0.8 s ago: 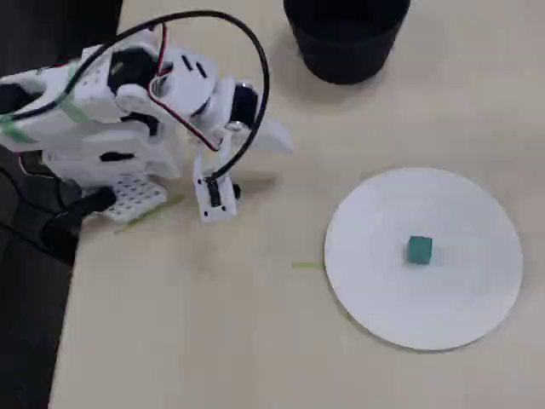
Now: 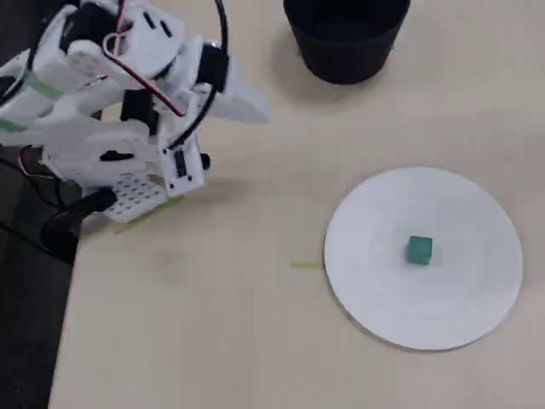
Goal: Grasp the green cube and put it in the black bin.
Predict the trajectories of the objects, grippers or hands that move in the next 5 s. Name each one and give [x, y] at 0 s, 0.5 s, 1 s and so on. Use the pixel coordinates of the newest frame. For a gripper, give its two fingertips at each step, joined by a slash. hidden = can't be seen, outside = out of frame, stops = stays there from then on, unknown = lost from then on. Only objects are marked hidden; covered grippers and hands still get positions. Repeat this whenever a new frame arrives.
green cube: [420, 250] [420, 250] [420, 250] [420, 250] [420, 250] [418, 247] [416, 244] [428, 129] [406, 44] [353, 27] [336, 26]
white robot gripper: [271, 118]/[267, 122] [323, 142]/[306, 150] [361, 171]/[335, 178] [394, 201]/[361, 206] [428, 232]/[388, 235] [432, 239]/[397, 241] [429, 241]/[401, 242] [444, 125]/[417, 132] outside outside [354, 0]/[341, 3]

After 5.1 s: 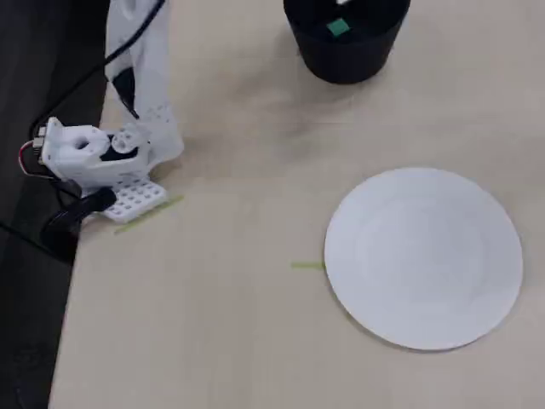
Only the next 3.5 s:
white robot gripper: [354, 0]/[341, 3] [341, 20]/[336, 26] [293, 141]/[289, 144] [289, 146]/[285, 150] [284, 152]/[281, 156] [282, 156]/[279, 159] stops

